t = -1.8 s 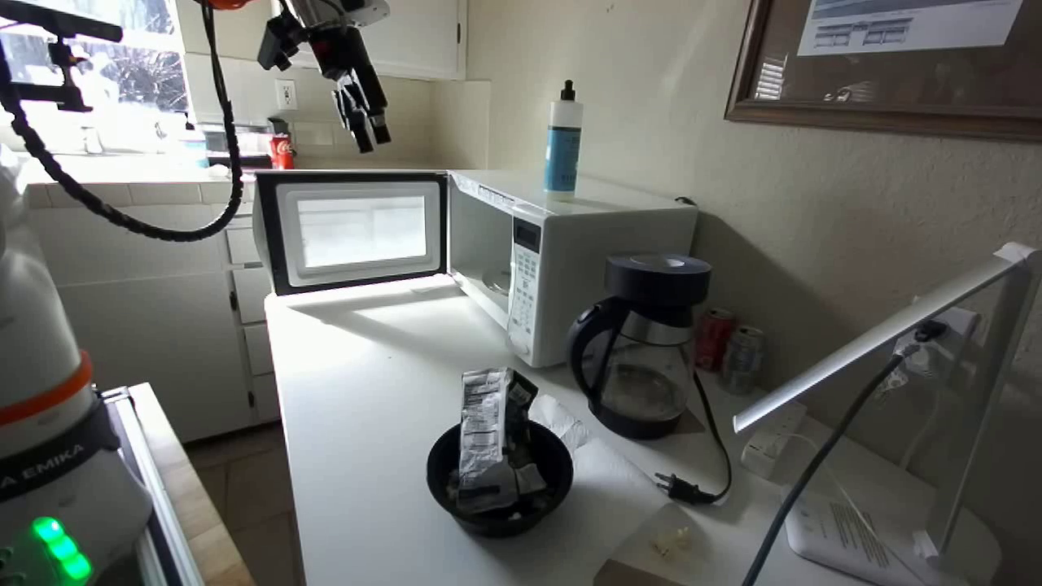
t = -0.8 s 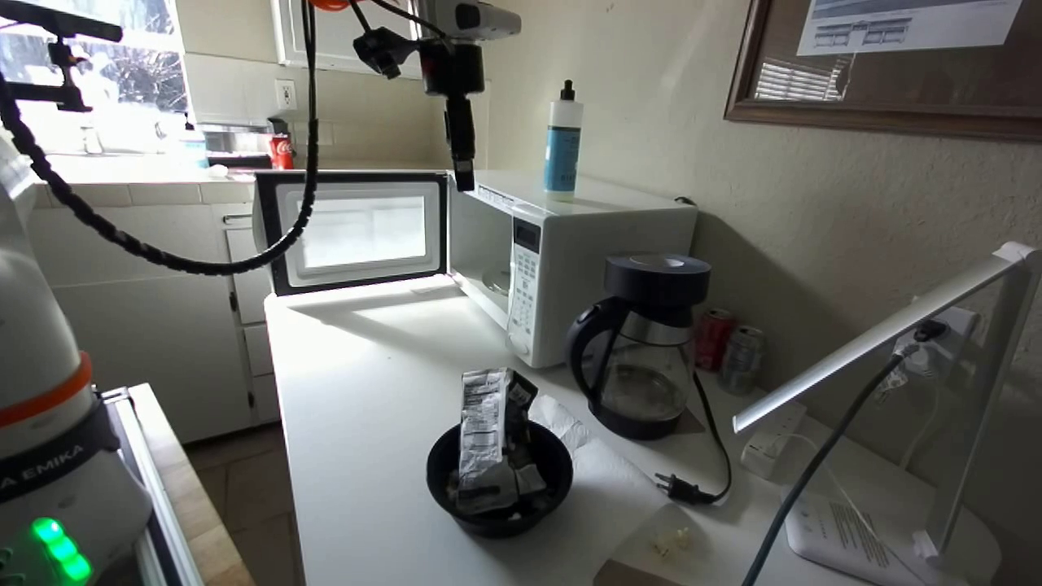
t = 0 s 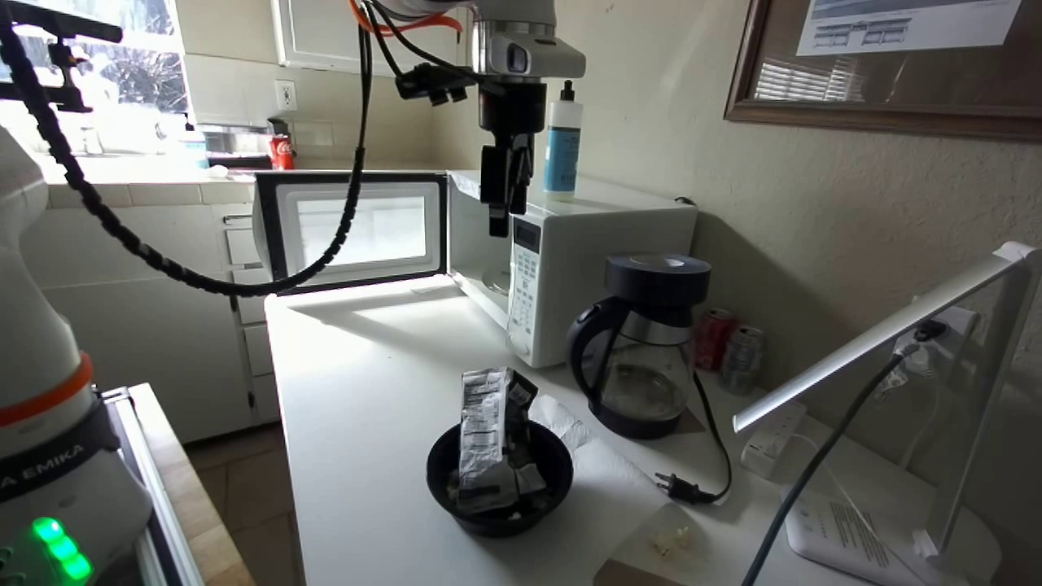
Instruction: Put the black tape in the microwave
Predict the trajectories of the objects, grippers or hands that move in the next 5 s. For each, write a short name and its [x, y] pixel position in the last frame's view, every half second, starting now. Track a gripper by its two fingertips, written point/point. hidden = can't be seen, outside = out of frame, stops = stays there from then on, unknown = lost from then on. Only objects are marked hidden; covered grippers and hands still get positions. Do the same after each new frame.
black tape roll: [658, 278] [658, 278] [658, 278] [658, 278] [658, 278] [658, 278] [659, 278] [657, 273] [628, 256] [551, 234] [475, 212]
gripper: [501, 236]/[517, 215] [577, 272]/[609, 245] [631, 256]/[672, 232] [624, 249]/[659, 223] [622, 262]/[651, 236] [627, 278]/[651, 254] [637, 293]/[652, 276] [639, 296]/[650, 283] [610, 274]/[619, 258] [473, 241]/[485, 227] [428, 221]/[440, 209]

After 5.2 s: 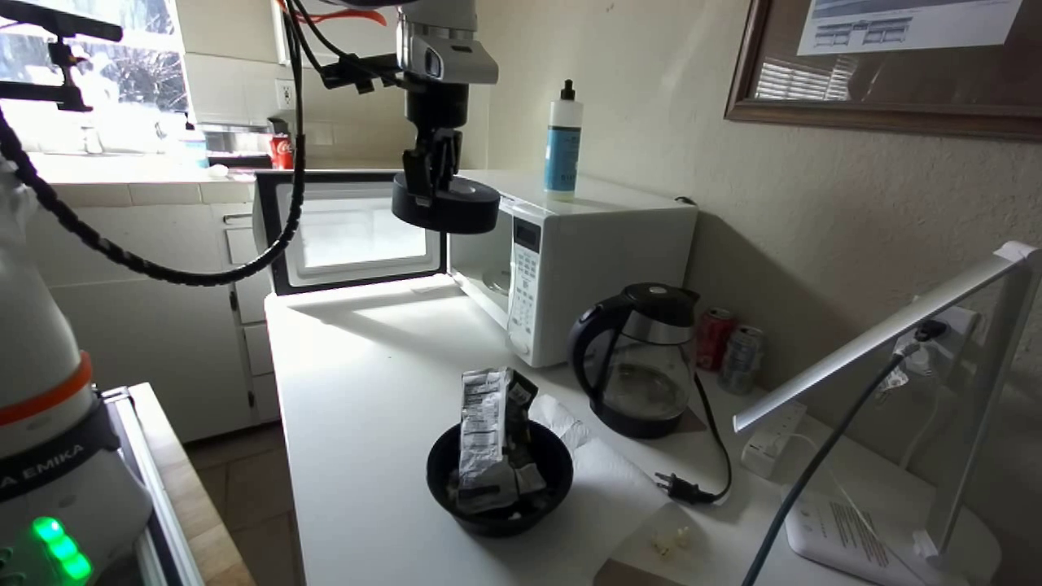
black tape roll: [445, 203] [424, 232] [409, 240] [408, 240] [414, 245] [441, 250] [467, 256] [475, 255] [482, 254] [494, 254] [507, 258]
gripper: [429, 222]/[440, 211] [410, 253]/[419, 242] [404, 257]/[409, 246] [402, 258]/[406, 248] [405, 261]/[410, 251] [454, 265]/[460, 255] [459, 272]/[465, 262] [460, 278]/[465, 268] [479, 269]/[481, 259] [494, 268]/[494, 259] [503, 264]/[501, 256]

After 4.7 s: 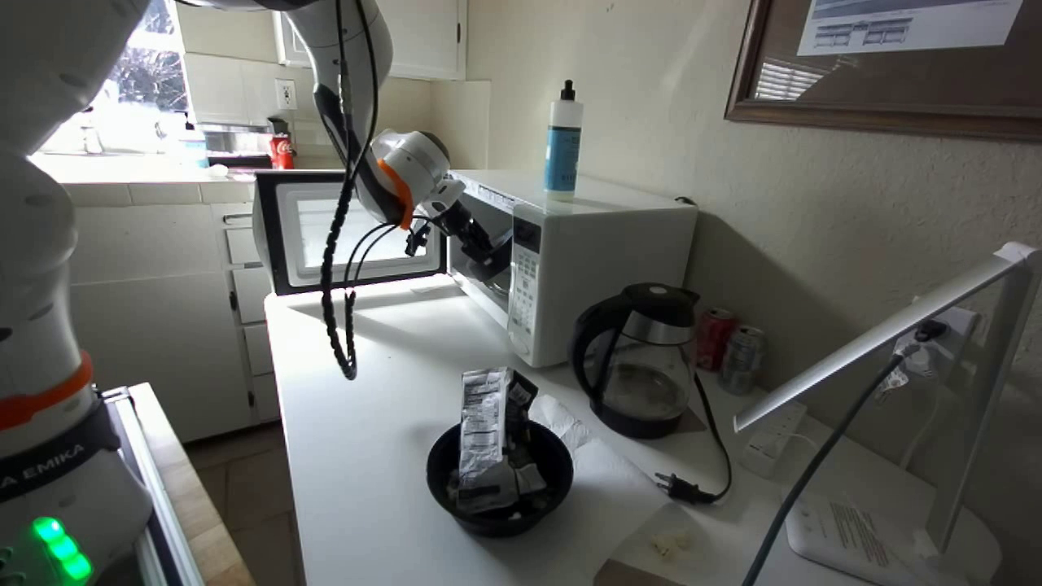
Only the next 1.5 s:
black tape roll: [498, 254] [512, 260] [514, 270] [516, 280]
gripper: [498, 266]/[497, 257] [506, 264]/[505, 256] [518, 255]/[515, 243] [503, 248]/[499, 234]

